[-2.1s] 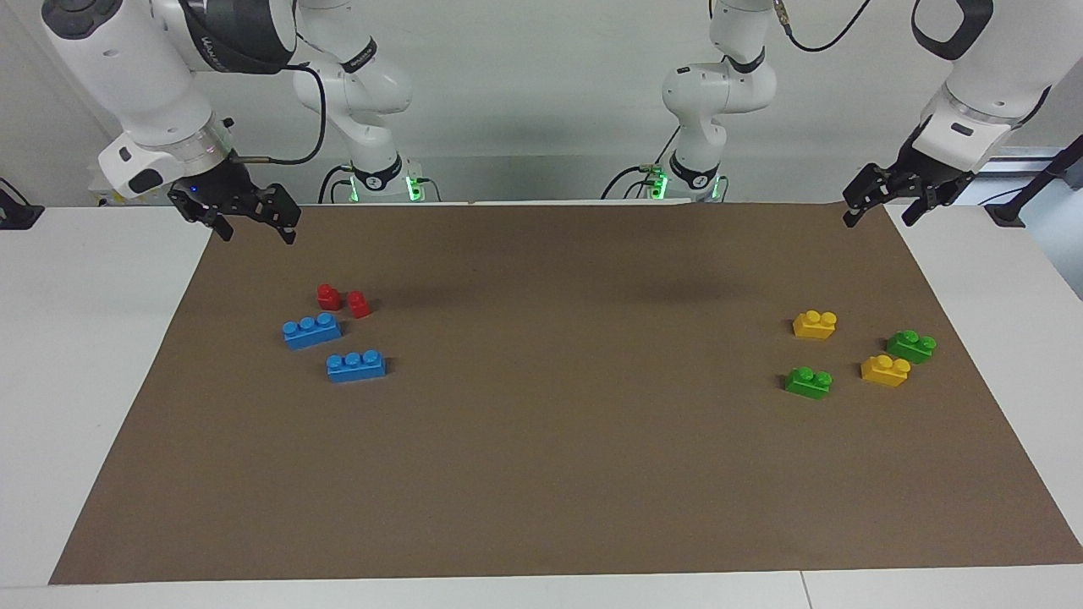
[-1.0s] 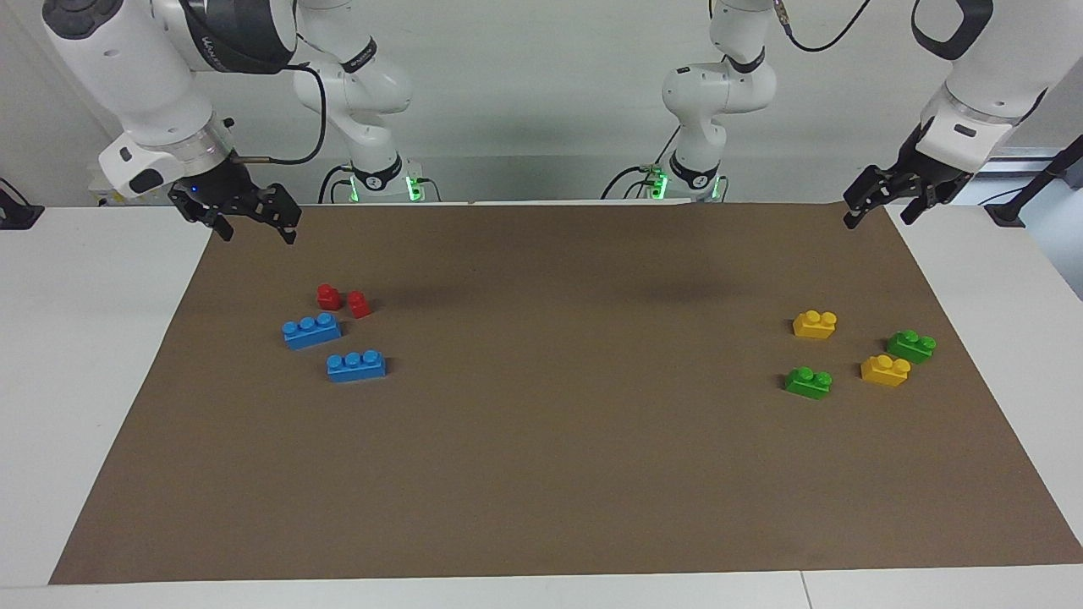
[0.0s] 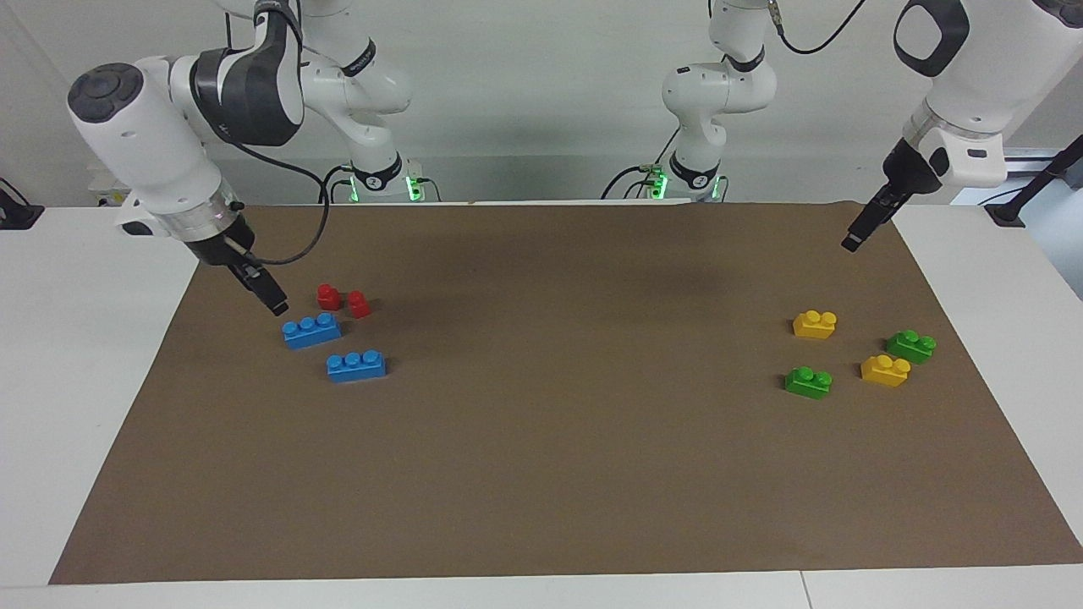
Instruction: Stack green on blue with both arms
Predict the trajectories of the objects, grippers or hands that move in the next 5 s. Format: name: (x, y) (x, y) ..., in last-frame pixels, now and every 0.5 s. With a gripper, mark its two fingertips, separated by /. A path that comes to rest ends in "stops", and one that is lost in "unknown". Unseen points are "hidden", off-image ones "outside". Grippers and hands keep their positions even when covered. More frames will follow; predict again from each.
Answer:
blue toy brick: (355, 365) (355, 365) (355, 365) (355, 365) (355, 365) (357, 367) (364, 368) (404, 351) (492, 325) (557, 314) (575, 312)
green toy brick: (807, 382) (807, 382) (807, 382) (807, 382) (807, 382) (807, 382) (807, 382) (807, 384) (803, 382) (786, 364) (746, 328)
robot's left gripper: (853, 247)/(878, 219) (858, 265)/(864, 230) (849, 297)/(851, 260) (841, 355)/(837, 316) (836, 383)/(829, 343) (821, 397)/(815, 356) (822, 400)/(819, 359) (824, 401)/(820, 369) (826, 398)/(823, 383) (816, 383)/(812, 368) (771, 336)/(767, 320)
robot's right gripper: (254, 280)/(282, 313) (298, 310)/(301, 352) (314, 331)/(312, 373) (323, 349)/(319, 391) (331, 357)/(328, 397) (341, 363)/(339, 395) (345, 374)/(344, 388) (377, 359)/(377, 375) (489, 325)/(489, 341) (556, 310)/(556, 324) (563, 312)/(564, 326)

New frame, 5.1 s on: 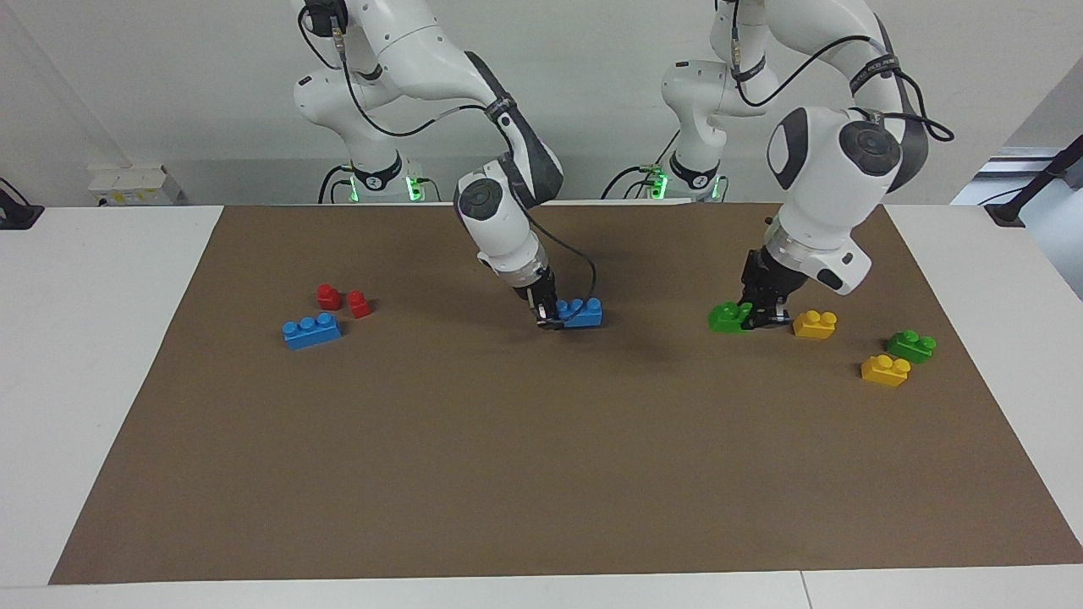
green toy brick: (731, 316) (645, 304) (599, 298) (586, 297) (585, 301) (582, 304) (579, 309) stops
robot's left gripper: (750, 328)/(746, 312) (663, 314)/(659, 299) (608, 305)/(606, 292) (596, 306)/(595, 293) (599, 309)/(597, 297) (594, 311)/(592, 299) (594, 316)/(590, 302) (628, 318)/(616, 286) (737, 293)/(723, 257) (808, 274)/(810, 237) (836, 258)/(870, 234)
robot's right gripper: (560, 315)/(561, 328) (554, 319)/(555, 332) (556, 321)/(557, 334) (556, 321)/(557, 334) (556, 321)/(557, 334) (556, 321)/(556, 334) (555, 322)/(556, 334) (532, 321)/(531, 351) (462, 325)/(461, 367) (349, 307)/(370, 338) (259, 280)/(304, 294)

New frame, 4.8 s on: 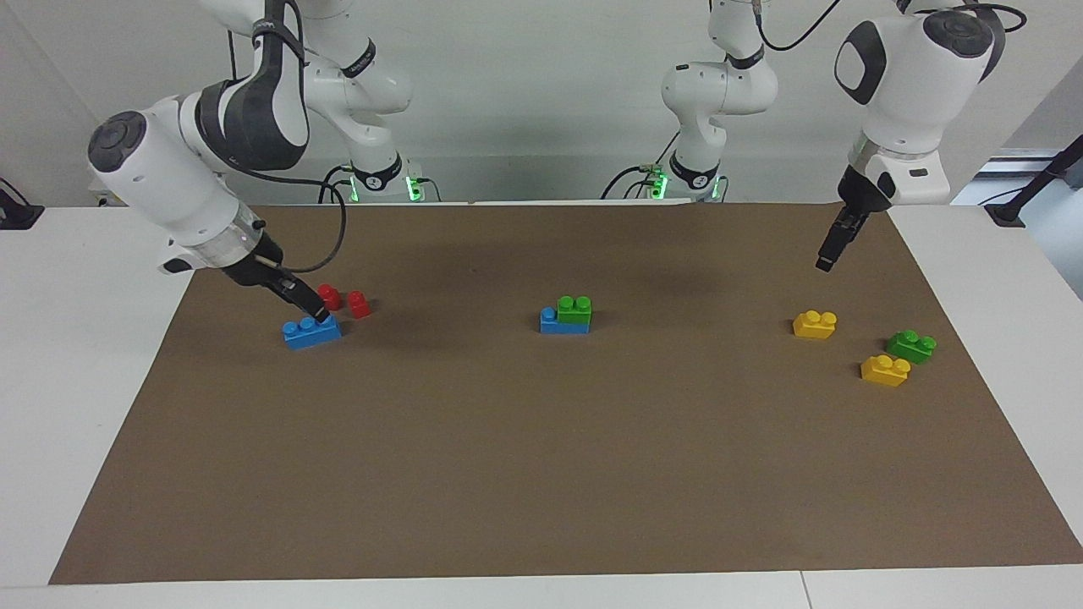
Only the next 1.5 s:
robot's left gripper: (827, 266)/(848, 235) (836, 242)/(881, 228) (842, 218)/(895, 212) (848, 212)/(900, 209)
robot's right gripper: (288, 295)/(323, 316) (244, 248)/(297, 254) (227, 234)/(285, 237) (225, 234)/(283, 238)

